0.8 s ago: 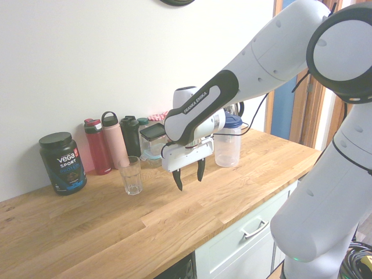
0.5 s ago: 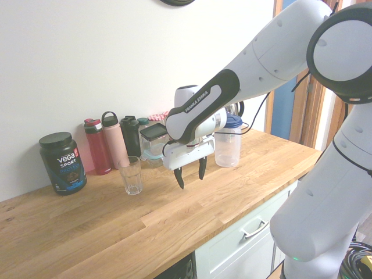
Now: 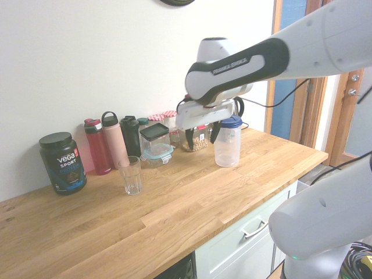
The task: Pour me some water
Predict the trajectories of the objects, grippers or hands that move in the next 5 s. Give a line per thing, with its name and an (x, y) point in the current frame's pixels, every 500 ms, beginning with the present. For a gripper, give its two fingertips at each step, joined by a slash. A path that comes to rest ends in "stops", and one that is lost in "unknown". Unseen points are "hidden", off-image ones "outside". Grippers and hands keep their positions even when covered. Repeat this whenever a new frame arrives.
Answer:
clear plastic pitcher with blue lid: (228, 141) (228, 141) (228, 141) (228, 141) (228, 141) (228, 141) (227, 139) (226, 129) (198, 123) (179, 133) (173, 142)
robot gripper: (192, 150)/(212, 144) (213, 145)/(233, 140) (226, 142)/(245, 139) (226, 142)/(245, 138) (226, 139)/(242, 135) (230, 139)/(241, 135) (232, 137)/(241, 133) (234, 126)/(242, 120) (211, 115)/(215, 113) (192, 120)/(194, 117) (182, 127)/(184, 125)

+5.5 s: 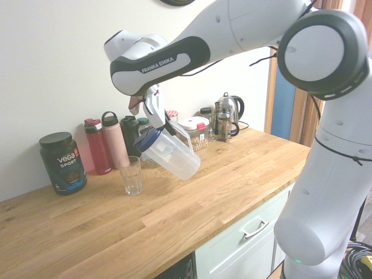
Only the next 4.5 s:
clear plastic pitcher with blue lid: (169, 151) (167, 151) (165, 151) (176, 147) (190, 142) (208, 137) (222, 135) (221, 141) (221, 145) (221, 145)
robot gripper: (173, 135)/(175, 133) (169, 136)/(171, 134) (164, 137)/(167, 134) (180, 133)/(183, 131) (200, 129)/(203, 127) (220, 129)/(225, 125) (233, 134)/(240, 128) (232, 140)/(238, 134) (231, 144)/(238, 139) (231, 147)/(239, 142)

